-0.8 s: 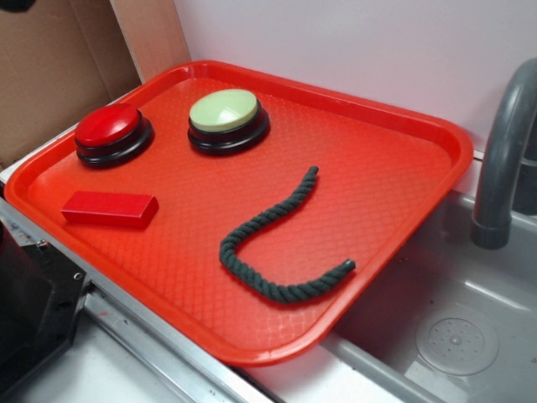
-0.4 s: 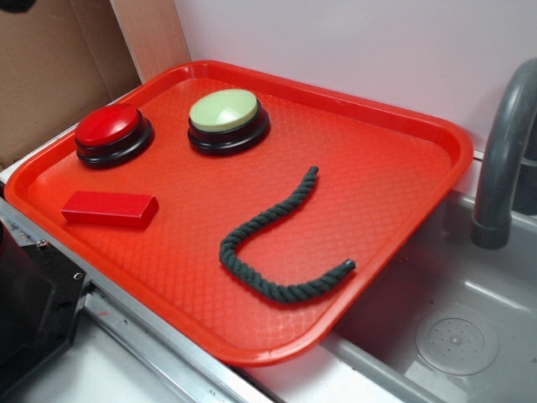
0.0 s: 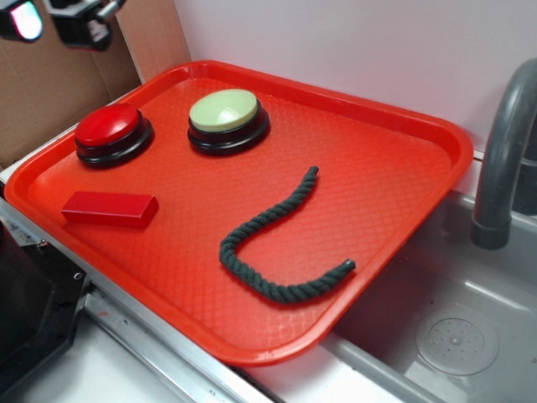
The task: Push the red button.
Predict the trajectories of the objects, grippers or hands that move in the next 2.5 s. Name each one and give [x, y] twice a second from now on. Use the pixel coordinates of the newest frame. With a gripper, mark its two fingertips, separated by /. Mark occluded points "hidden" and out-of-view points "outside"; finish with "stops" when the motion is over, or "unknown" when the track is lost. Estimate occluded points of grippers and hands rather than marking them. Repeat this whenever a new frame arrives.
robot's right gripper: [35, 45]/[92, 52] [63, 65]/[119, 64] [70, 119]/[123, 118] [74, 124]/[127, 123] [30, 80]/[88, 76] [17, 48]/[76, 43]

